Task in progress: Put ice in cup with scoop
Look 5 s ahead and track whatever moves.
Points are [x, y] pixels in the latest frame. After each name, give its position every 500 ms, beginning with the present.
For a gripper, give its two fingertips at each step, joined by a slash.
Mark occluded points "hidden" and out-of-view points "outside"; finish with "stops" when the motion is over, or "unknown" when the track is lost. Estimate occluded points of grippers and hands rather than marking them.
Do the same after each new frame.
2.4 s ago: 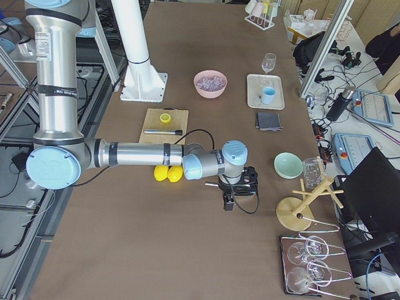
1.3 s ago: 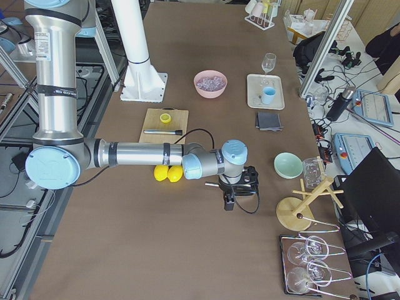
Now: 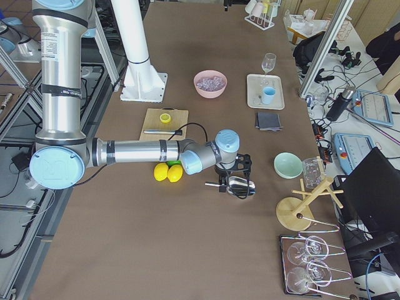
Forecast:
metal scoop: [236, 186] [236, 187] [236, 187] [241, 176] [246, 164] [250, 141] [243, 124] [230, 109] [221, 96] [216, 87] [212, 80]
robot's left gripper: [229, 7]/[225, 11] [232, 20]/[226, 23] [231, 35]/[223, 38] [225, 47]/[215, 48] [218, 59]/[206, 60] [214, 72]/[202, 73] [217, 73]/[204, 73] [221, 73]/[208, 73] [221, 76]/[208, 76] [216, 79]/[203, 79] [213, 81]/[200, 80]
robot's right gripper: [223, 171]/[222, 189] [218, 178]/[217, 195] [217, 180]/[217, 194] [217, 182]/[217, 186] [226, 166]/[227, 169] [233, 150]/[235, 153] [238, 138]/[242, 139] [233, 122]/[237, 122] [217, 108]/[221, 108] [206, 96]/[210, 96] [213, 92]/[217, 91]

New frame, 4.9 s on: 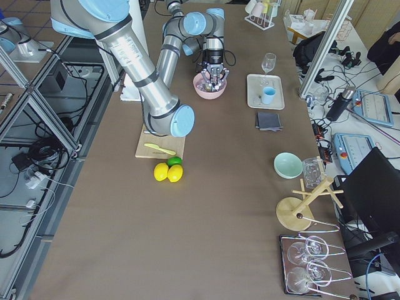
robot's right gripper: [212, 92]/[216, 92] [215, 90]/[219, 90] [213, 90]/[217, 90] [213, 93]/[217, 93] [215, 93]/[219, 93] [216, 93]/[219, 93] [215, 95]/[218, 95] [214, 100]/[217, 100] [213, 101]/[216, 101] [212, 101]/[216, 101] [208, 100]/[212, 100]

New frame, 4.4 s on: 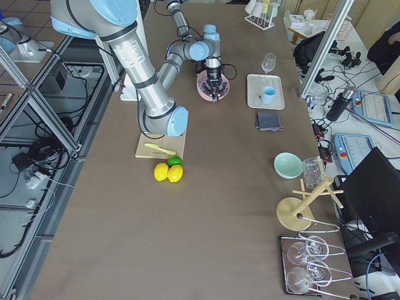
metal scoop: [213, 87] [211, 87] [209, 87] [209, 85] [210, 84] [211, 82] [219, 86] [229, 91] [238, 96] [247, 94] [254, 90]
robot's left gripper: [212, 81]/[199, 80] [212, 81]/[199, 80] [212, 82]/[199, 81] [212, 82]/[199, 80] [214, 79]/[201, 77] [216, 70]/[204, 69] [220, 58]/[209, 60] [228, 45]/[218, 49] [231, 31]/[223, 36] [227, 15]/[222, 20] outside/[219, 4]
robot's right gripper: [213, 101]/[217, 101] [209, 100]/[212, 100] [207, 99]/[211, 99] [207, 97]/[211, 97] [204, 97]/[207, 97] [203, 94]/[206, 95] [205, 99]/[208, 100] [211, 105]/[214, 107] [221, 102]/[223, 105] [231, 97]/[233, 99] [240, 91]/[242, 93]

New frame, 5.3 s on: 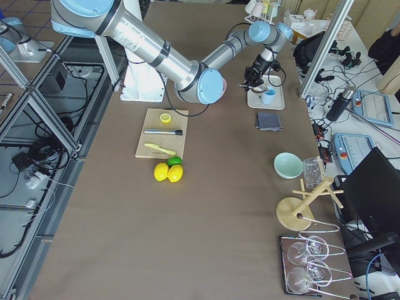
metal scoop: [258, 88] [257, 86] [257, 85] [257, 85] [257, 85] [262, 89] [261, 99] [249, 117] [238, 134] [234, 150] [230, 166]
robot's right gripper: [243, 89]/[245, 91] [244, 86]/[246, 88] [244, 85]/[246, 87] [245, 85]/[248, 87] [246, 84]/[248, 86] [251, 85]/[253, 88] [252, 98]/[254, 100] [232, 122]/[233, 125] [217, 134]/[217, 138] [210, 155]/[210, 159] [209, 166]/[209, 170]

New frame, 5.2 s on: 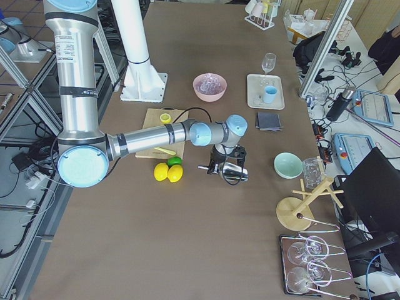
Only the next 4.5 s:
metal scoop: [229, 172] [228, 177] [228, 181] [229, 182] [229, 182] [229, 182] hidden hidden hidden hidden
robot's right gripper: [209, 170]/[209, 173] [208, 175]/[207, 178] [209, 178]/[209, 182] [211, 173]/[211, 183] [216, 164]/[215, 180] [234, 162]/[233, 179] [235, 172]/[237, 194] [218, 200]/[220, 224] [218, 204]/[221, 228] [219, 203]/[221, 227]

